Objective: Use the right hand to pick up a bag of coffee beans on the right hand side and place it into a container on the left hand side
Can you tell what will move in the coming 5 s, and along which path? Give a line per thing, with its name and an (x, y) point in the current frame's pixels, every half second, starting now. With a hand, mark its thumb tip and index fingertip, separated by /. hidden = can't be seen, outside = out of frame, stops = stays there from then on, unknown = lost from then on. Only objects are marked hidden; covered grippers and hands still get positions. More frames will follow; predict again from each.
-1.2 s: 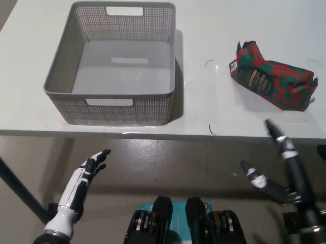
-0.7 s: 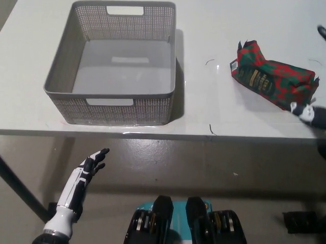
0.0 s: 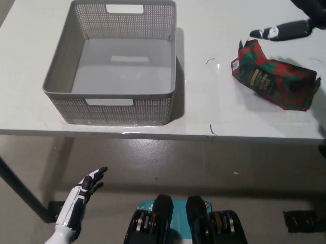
red and green coffee bag: (275, 79) (275, 79) (275, 79) (275, 79) (275, 79) (275, 79) (275, 79) (275, 79) (275, 77) (278, 68) (279, 41)
left hand: (89, 176)/(107, 168) (90, 176)/(109, 167) (91, 176)/(110, 167) (91, 175)/(111, 166) (94, 175)/(112, 166) (96, 176)/(114, 166) (97, 172)/(115, 162) (97, 167)/(116, 157) stops
right hand: (251, 34)/(275, 0) (254, 47)/(269, 9) (271, 59)/(284, 27) (271, 59)/(285, 28) (270, 50)/(285, 17) (267, 61)/(281, 29) (264, 80)/(277, 50) (263, 88)/(276, 58) (265, 89)/(276, 60) (269, 77)/(281, 48) (273, 49)/(288, 20)

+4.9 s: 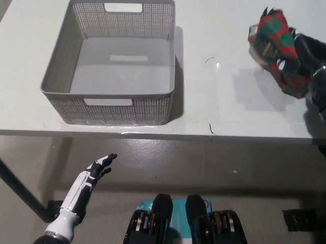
red and green coffee bag: (281, 54) (245, 18) (193, 0) (139, 6) (137, 15) (132, 54) (130, 65) stops
left hand: (97, 164)/(117, 155) (97, 165)/(116, 156) (97, 167)/(117, 158) (101, 167)/(121, 158) (107, 168)/(124, 159) (111, 166)/(128, 157) (116, 166)/(132, 158) (116, 170)/(132, 163) (114, 177)/(130, 169) (109, 178)/(125, 170) (104, 175)/(120, 166)
right hand: (274, 60)/(288, 32) (237, 24)/(253, 5) (178, 0)/(196, 0) (121, 0)/(140, 0) (124, 14)/(140, 0) (132, 30)/(144, 0) (162, 22)/(183, 0) (192, 62)/(220, 39) (218, 143)/(246, 103) (235, 190)/(265, 147) (238, 205)/(270, 164)

